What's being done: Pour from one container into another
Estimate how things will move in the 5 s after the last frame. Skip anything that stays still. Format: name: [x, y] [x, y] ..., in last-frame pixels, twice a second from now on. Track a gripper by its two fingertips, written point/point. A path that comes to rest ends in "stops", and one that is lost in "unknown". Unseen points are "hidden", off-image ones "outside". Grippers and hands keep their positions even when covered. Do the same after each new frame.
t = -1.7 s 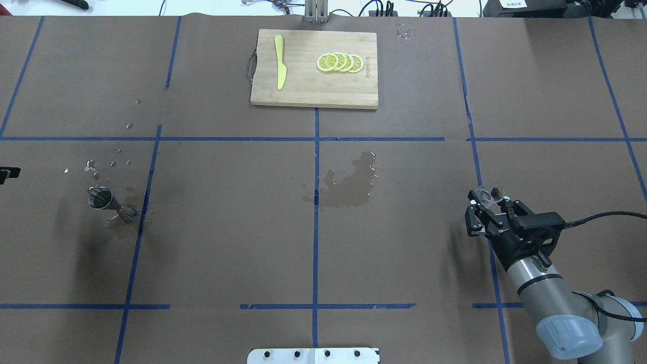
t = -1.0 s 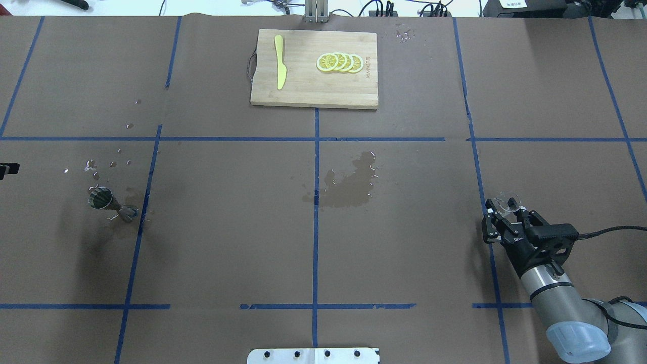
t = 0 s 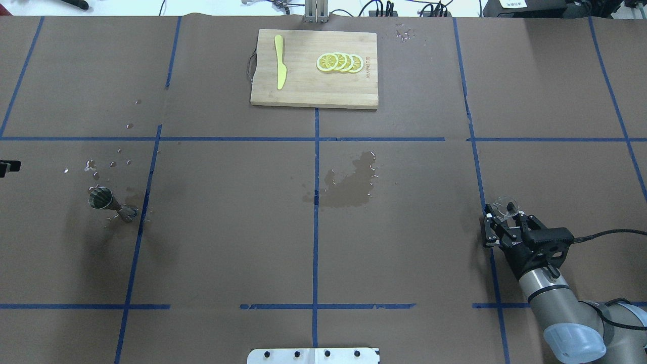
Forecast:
robot's left gripper: outside/[15, 168] outside/[14, 168] outside/[14, 167] outside/[13, 168] outside/[13, 168] outside/[13, 167] outside/[13, 167] outside/[9, 170] outside/[7, 168] outside/[6, 168] outside
robot's right gripper: [487, 207]/[507, 205] [485, 208]/[508, 206] [483, 210]/[510, 207] [482, 210]/[511, 208] [481, 211]/[513, 209] [479, 213]/[513, 209] [476, 218]/[512, 214] [487, 229]/[523, 224] [498, 250]/[534, 243] [526, 243]/[561, 235] [581, 224]/[616, 211]

